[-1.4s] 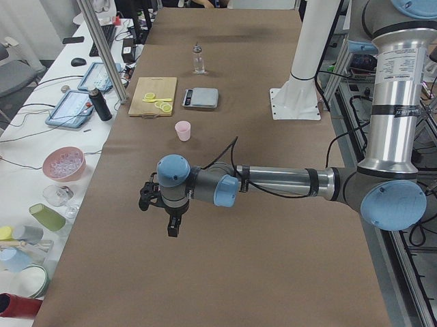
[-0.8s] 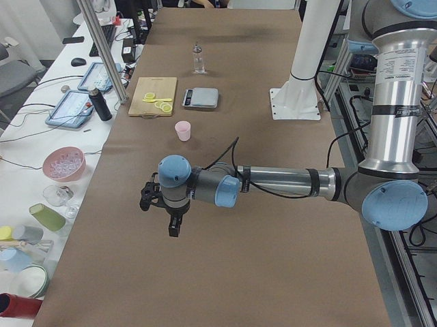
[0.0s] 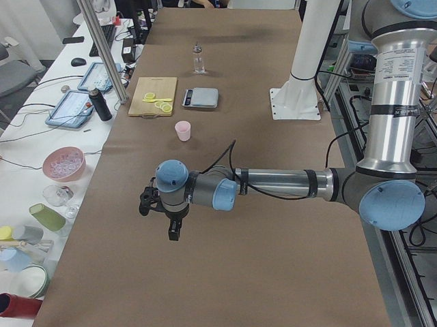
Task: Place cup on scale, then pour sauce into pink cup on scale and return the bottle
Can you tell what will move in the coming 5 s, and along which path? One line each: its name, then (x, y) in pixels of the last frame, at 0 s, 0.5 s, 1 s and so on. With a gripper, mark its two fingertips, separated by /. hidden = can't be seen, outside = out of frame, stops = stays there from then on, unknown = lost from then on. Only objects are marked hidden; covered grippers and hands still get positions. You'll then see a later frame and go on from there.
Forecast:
robot's left gripper: (177, 236)/(182, 212) (173, 243)/(178, 219) (172, 240)/(178, 216) (171, 236)/(177, 212) (171, 229)/(178, 206) (172, 227)/(179, 204) (171, 213)/(176, 190) (177, 169)/(179, 150) (185, 138)/(185, 124) (184, 137)/(184, 124) (182, 140)/(182, 128)

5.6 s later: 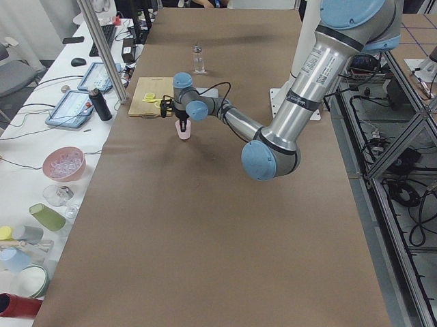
pink cup: (183, 129) (183, 108) (183, 86) (192, 84) (200, 87) stops
robot's left gripper: (183, 132)/(183, 130) (179, 116)/(179, 116) (183, 89)/(183, 88) (196, 86)/(196, 86) (203, 90)/(203, 89) (204, 92)/(204, 91) (204, 91)/(202, 87) (196, 92)/(192, 81) (189, 97)/(186, 85) (189, 100)/(185, 89) (189, 103)/(185, 91)
robot's right gripper: (213, 3)/outside (212, 2)/outside (209, 10)/(209, 6) (207, 17)/(205, 13) (206, 19)/(204, 14) (206, 19)/(204, 15) (207, 20)/(205, 16) (209, 28)/(206, 23) (214, 41)/(210, 35) (214, 51)/(210, 44) (211, 57)/(207, 50)

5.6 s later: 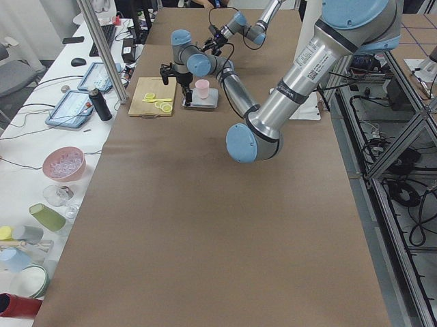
robot's left gripper: (188, 106)/(185, 95) (188, 108)/(184, 96) (187, 108)/(184, 96) (187, 109)/(184, 97) (187, 109)/(183, 97) (187, 110)/(183, 98) (183, 111)/(180, 98) (175, 120)/(173, 107) (171, 129)/(170, 116) (171, 133)/(171, 120) (171, 136)/(171, 123)
robot's right gripper: (207, 61)/(202, 53) (204, 62)/(199, 53) (201, 64)/(197, 56) (199, 65)/(196, 57) (199, 64)/(195, 57) (195, 61)/(192, 55) (190, 57)/(186, 50) (193, 59)/(189, 49) (198, 62)/(193, 52) stops

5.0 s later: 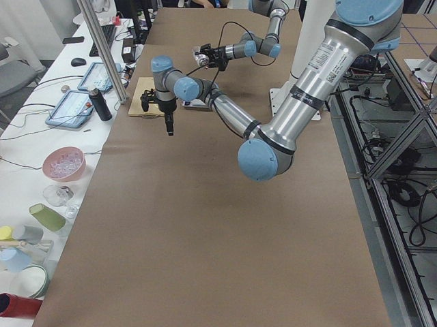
robot's right gripper: (199, 63)/(195, 54) (194, 64)/(190, 55) (194, 66)/(189, 58) (194, 67)/(190, 59) (194, 66)/(190, 59) (193, 67)/(189, 59) (194, 71)/(191, 60) (194, 61)/(191, 51) stops

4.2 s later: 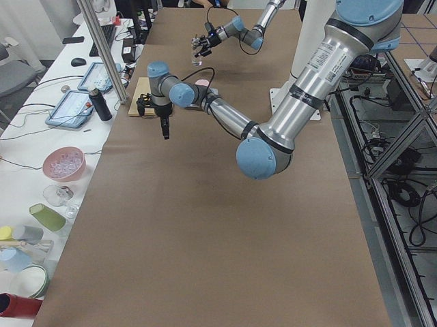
robot's left gripper: (167, 139)/(166, 126) (167, 138)/(166, 125) (167, 139)/(166, 125) (167, 139)/(166, 126) (167, 139)/(166, 126) (167, 139)/(167, 126) (167, 139)/(167, 126) (168, 139)/(167, 126) (168, 137)/(167, 124) (161, 139)/(162, 126) (138, 171)/(147, 154)
robot's right gripper: (195, 56)/(193, 49) (195, 57)/(193, 51) (195, 58)/(193, 52) (195, 59)/(193, 53) (195, 59)/(193, 52) (198, 57)/(195, 50) (204, 51)/(202, 45) (213, 46)/(209, 40) (213, 28)/(211, 23) (212, 13)/(211, 8) (216, 10)/(215, 6)

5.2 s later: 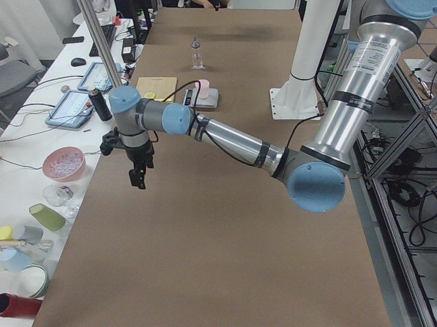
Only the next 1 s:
robot's left gripper: (143, 188)/(151, 169) (163, 227)/(169, 204) (173, 248)/(178, 224)

